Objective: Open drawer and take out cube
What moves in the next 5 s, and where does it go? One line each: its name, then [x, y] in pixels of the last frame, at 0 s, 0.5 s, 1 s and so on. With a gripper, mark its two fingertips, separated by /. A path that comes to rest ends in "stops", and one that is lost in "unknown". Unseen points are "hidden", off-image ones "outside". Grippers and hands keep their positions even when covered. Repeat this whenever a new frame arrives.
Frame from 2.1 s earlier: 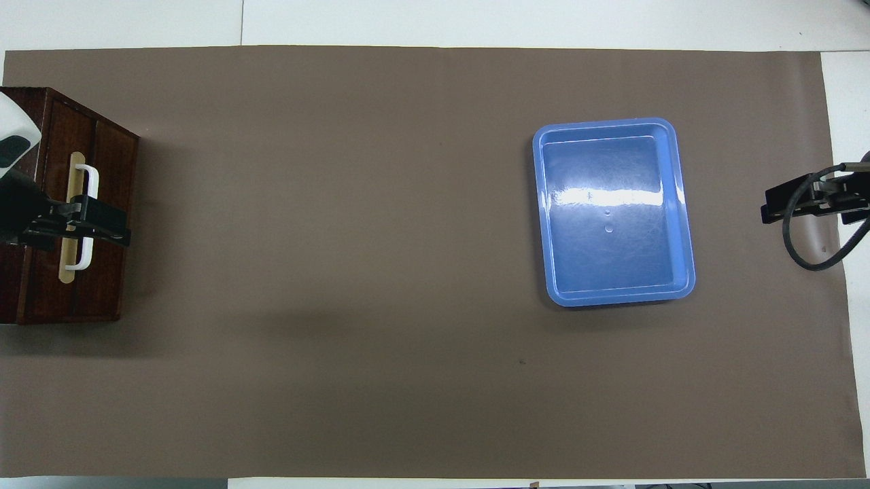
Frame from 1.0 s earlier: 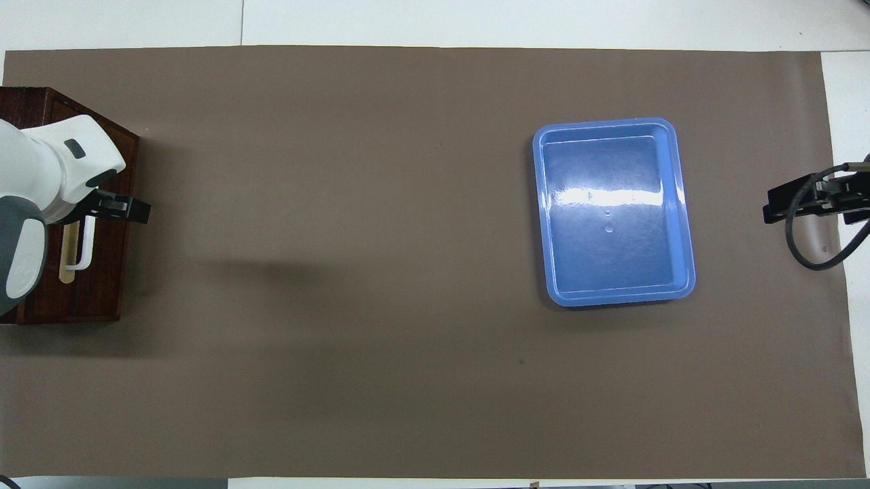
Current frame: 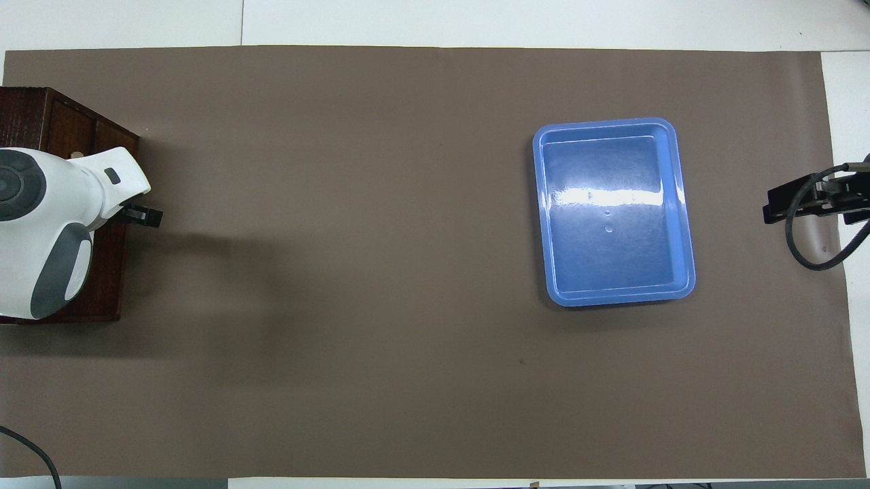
wooden drawer with white handle: [57, 209] [87, 210] [102, 211] stops
yellow cube: hidden hidden hidden [118, 240] [118, 240] [118, 240] [118, 240] [119, 237] [125, 202] [257, 204] [396, 247]
robot's left gripper: [142, 213]/[82, 199] [230, 204]/[173, 198] [242, 203]/[185, 200] [139, 162]/[75, 188] [79, 193]/[41, 244] [112, 208]/[98, 263] [118, 216]/[105, 270] [116, 218]/[112, 253] [91, 174]/[88, 210] [247, 182]/[249, 217] [387, 238]/[395, 270]
robot's right gripper: [846, 215]/[771, 214] [845, 218]/[769, 218] [848, 218]/[773, 218] [851, 218]/[775, 218] [852, 216]/[776, 221] [856, 213]/[781, 220] [843, 222]/[770, 224] [759, 247]/[697, 226] [612, 247]/[574, 200] [525, 231]/[510, 175] [482, 239]/[472, 184]

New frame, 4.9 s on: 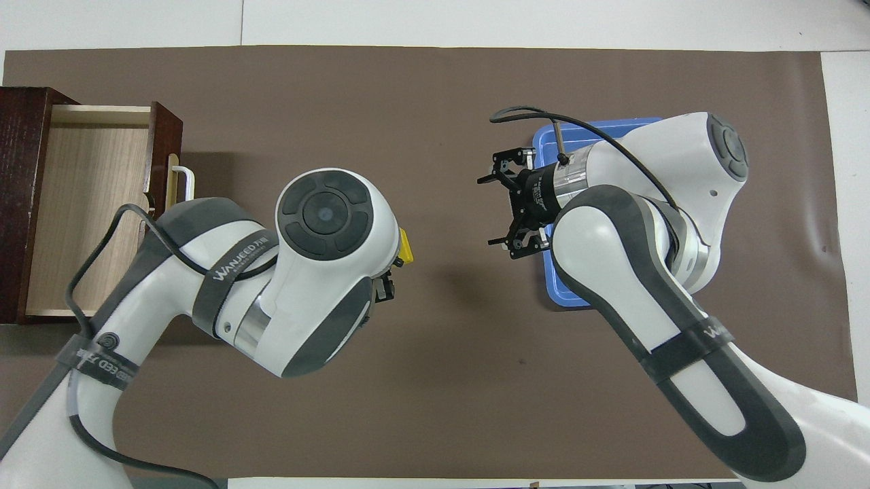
yellow cube: [393, 247] [406, 245] [412, 244] [413, 243] [413, 245] [413, 244] [414, 244] [417, 247] [417, 247] [417, 245] [416, 237]
robot's left gripper: [370, 232]/[378, 265] [397, 236]/[407, 267] [394, 232]/[405, 263] [394, 232]/[405, 263] [394, 234]/[405, 265] [393, 233]/[404, 264] [394, 232]/[405, 263] [398, 236]/[409, 267] [396, 235]/[406, 267] [396, 233]/[405, 265] [320, 190]/[332, 244]
robot's right gripper: [494, 238]/[483, 183] [459, 249]/[447, 198] [446, 255]/[433, 201] [444, 272]/[427, 219] [440, 279]/[421, 227] [437, 278]/[421, 225] [433, 278]/[417, 225] [430, 277]/[415, 223] [421, 264]/[413, 231] [421, 262]/[413, 230] [421, 253]/[414, 220]

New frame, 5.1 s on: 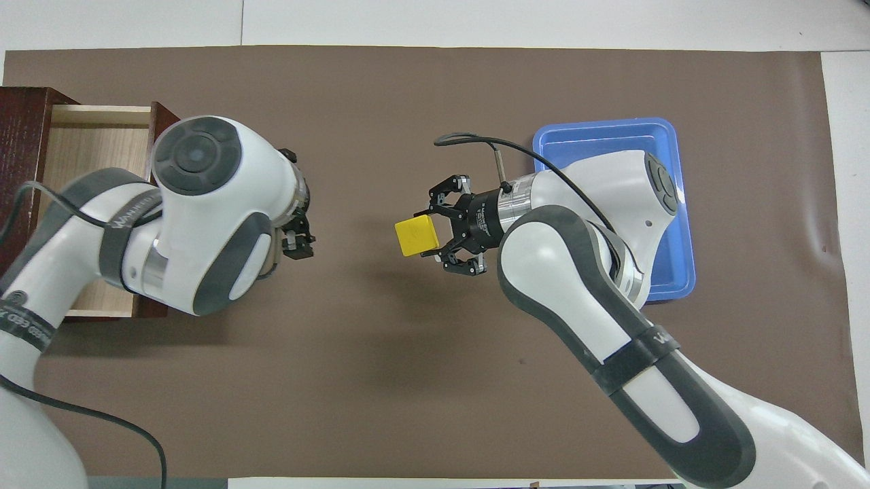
wooden drawer with white handle: [102, 211] [101, 211] [85, 211] [57, 209] stops
yellow cube: [416, 236] [522, 194] [600, 209] [638, 237] [645, 250] [644, 258] [642, 257] [640, 255] [635, 246] stops
robot's left gripper: [297, 181]/[308, 236] [192, 158]/[195, 213] [143, 157]/[140, 212] [65, 163]/[61, 218] [117, 156]/[104, 209] [121, 178]/[72, 227] [132, 230]/[61, 252] [126, 234]/[53, 248] [126, 248]/[52, 261] [132, 232]/[61, 244] [131, 230]/[59, 241]
robot's right gripper: [425, 251]/[418, 217] [525, 210]/[522, 176] [617, 218]/[614, 185] [638, 250]/[634, 219] [647, 263]/[643, 234] [642, 270]/[638, 242] [640, 269]/[637, 241] [645, 276]/[641, 229] [637, 251]/[633, 200] [675, 246]/[658, 188] [763, 233]/[711, 195]

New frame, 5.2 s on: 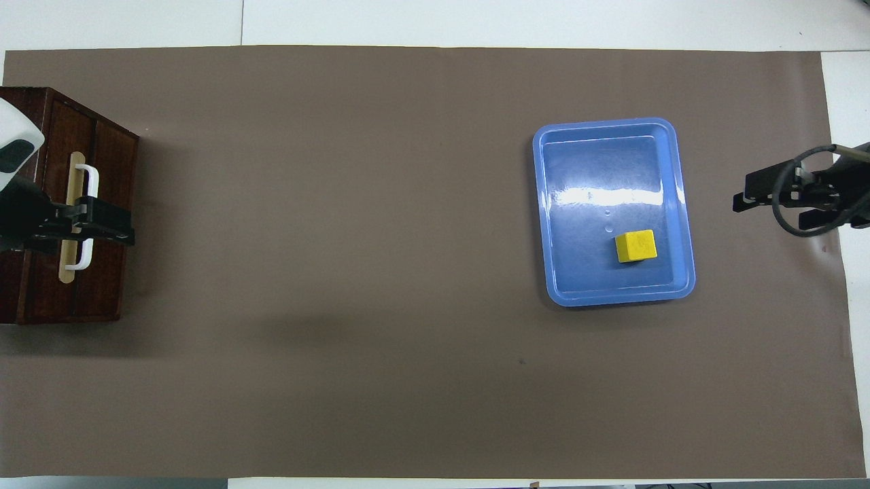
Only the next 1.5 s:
robot's left gripper: [126, 236]/[52, 246] [117, 241]/[42, 249] [107, 241]/[32, 250] [107, 242]/[32, 250]
robot's right gripper: [802, 219]/[740, 204] [869, 230]/[795, 233] [853, 218]/[776, 226] [857, 217]/[782, 224]

